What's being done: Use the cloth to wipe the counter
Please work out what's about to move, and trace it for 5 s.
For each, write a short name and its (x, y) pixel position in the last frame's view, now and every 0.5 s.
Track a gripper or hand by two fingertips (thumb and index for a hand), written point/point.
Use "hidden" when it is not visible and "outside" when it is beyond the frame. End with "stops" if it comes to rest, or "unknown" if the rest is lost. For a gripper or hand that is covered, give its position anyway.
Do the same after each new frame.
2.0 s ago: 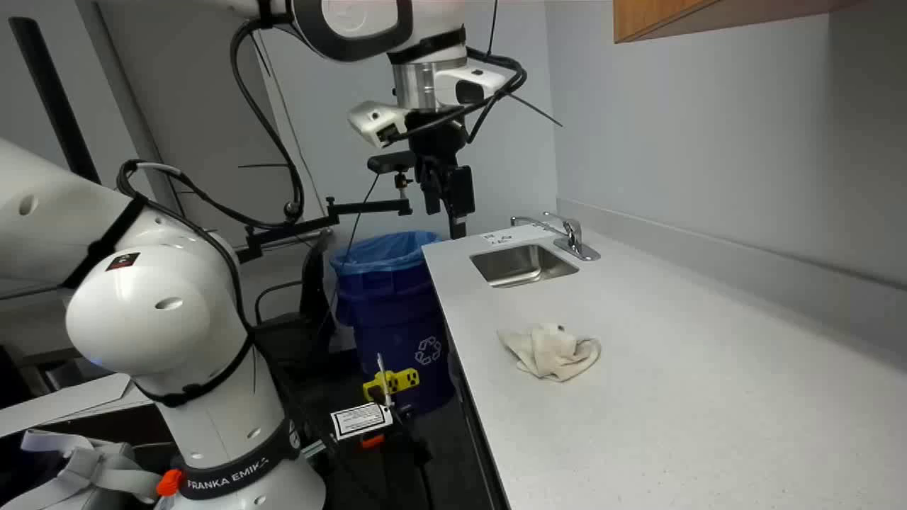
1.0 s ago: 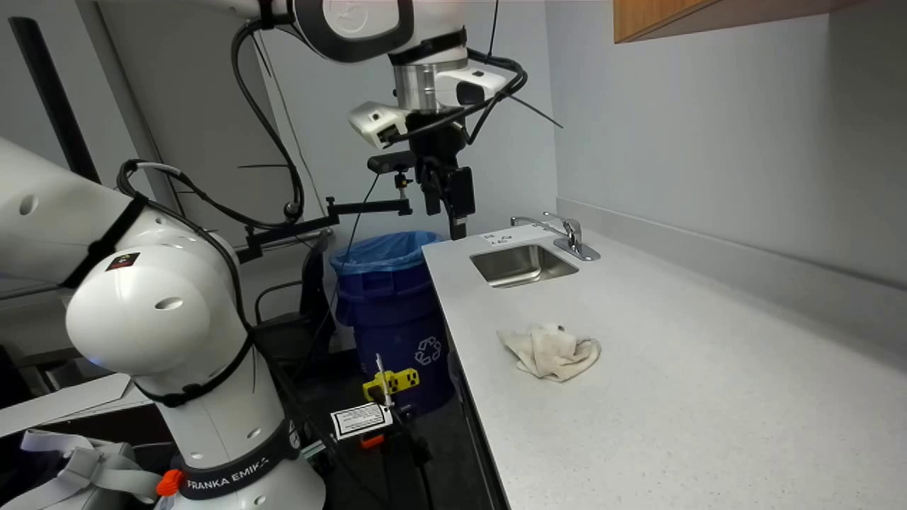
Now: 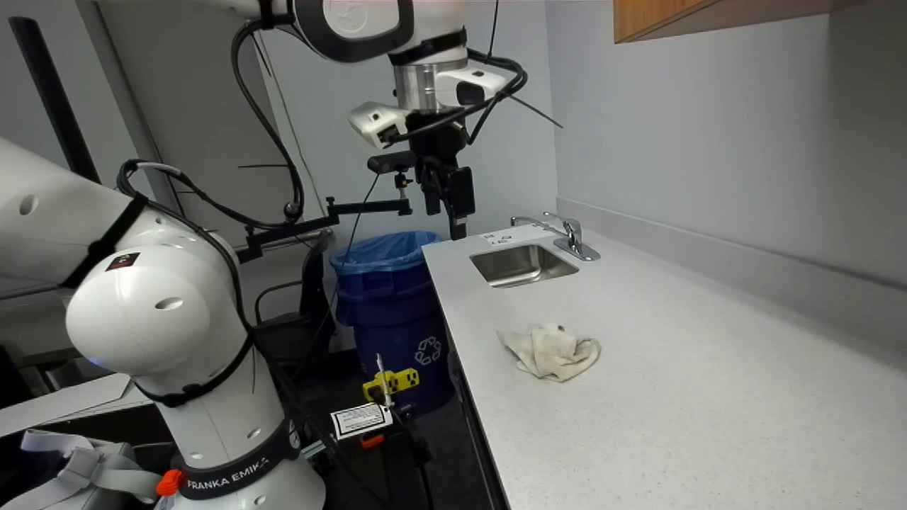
gripper: (459, 238)/(436, 216) (459, 238)/(436, 216) (459, 238)/(436, 216) (465, 233)/(442, 212) (510, 208)/(485, 196) (509, 210)/(484, 197) (528, 239)/(503, 226) (538, 308)/(515, 287) (541, 342)/(521, 317) (548, 348)/(524, 327) (544, 351)/(518, 332)

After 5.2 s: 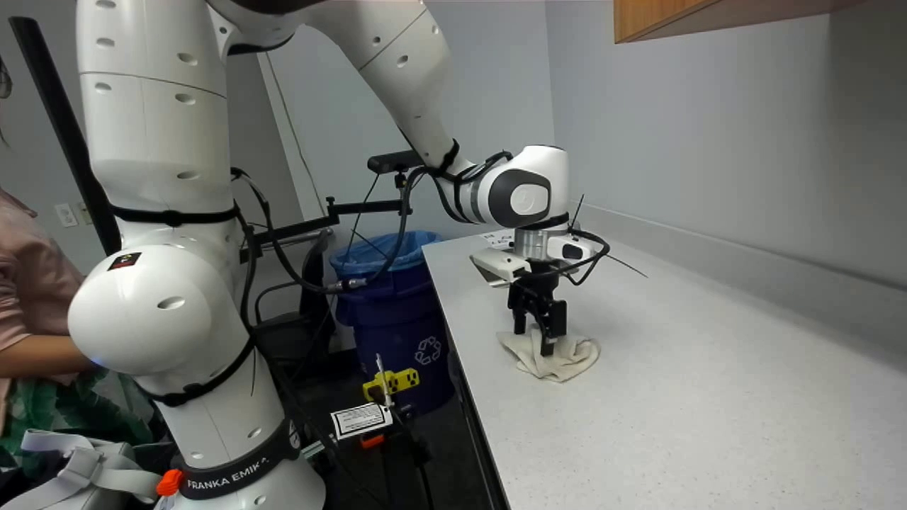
off-white cloth: (550, 353) (551, 344) (553, 336) (529, 319) (505, 306) (558, 324) (583, 334) (526, 320) (482, 313) (506, 322) (566, 341)
gripper: (547, 354)/(521, 335) (556, 365)/(536, 349) (546, 348)/(540, 344) (518, 324)/(513, 323) (503, 316)/(498, 315) (557, 334)/(553, 332) (592, 352)/(587, 349) (520, 330)/(516, 328) (468, 323)/(463, 322) (506, 332)/(501, 331) (570, 356)/(565, 354)

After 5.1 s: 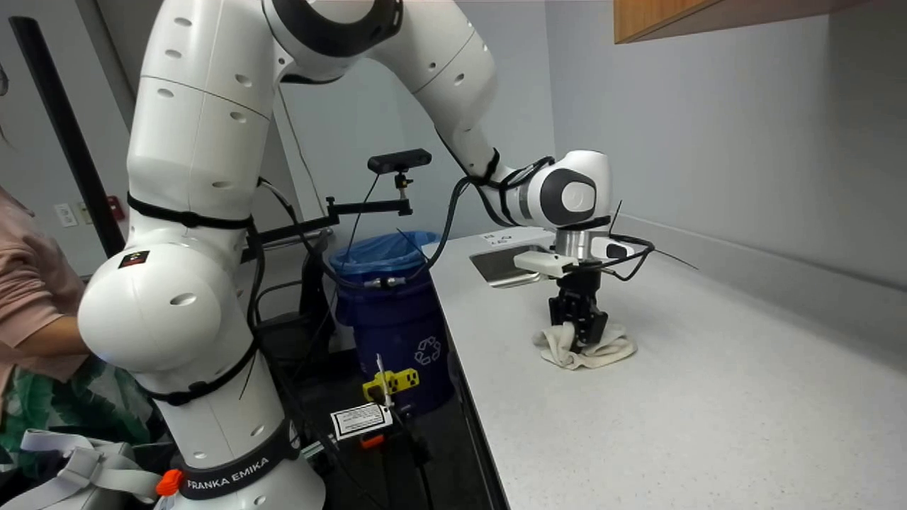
off-white cloth: (582, 346) (566, 320) (560, 295) (611, 318) (609, 326) (576, 322) (538, 314) (530, 318) stops
human hand: outside (256, 264)/(263, 274) (248, 264)/(254, 279) outside outside outside outside outside (38, 211)/(40, 234) (7, 231)/(14, 246) outside
gripper: (576, 357)/(572, 354) (559, 331)/(555, 328) (556, 305)/(552, 304) (603, 328)/(599, 326) (627, 352)/(623, 351) (559, 332)/(555, 329) (530, 326)/(526, 323) (516, 330)/(497, 320) (493, 316)/(466, 306) (479, 289)/(454, 283) (476, 283)/(453, 278)

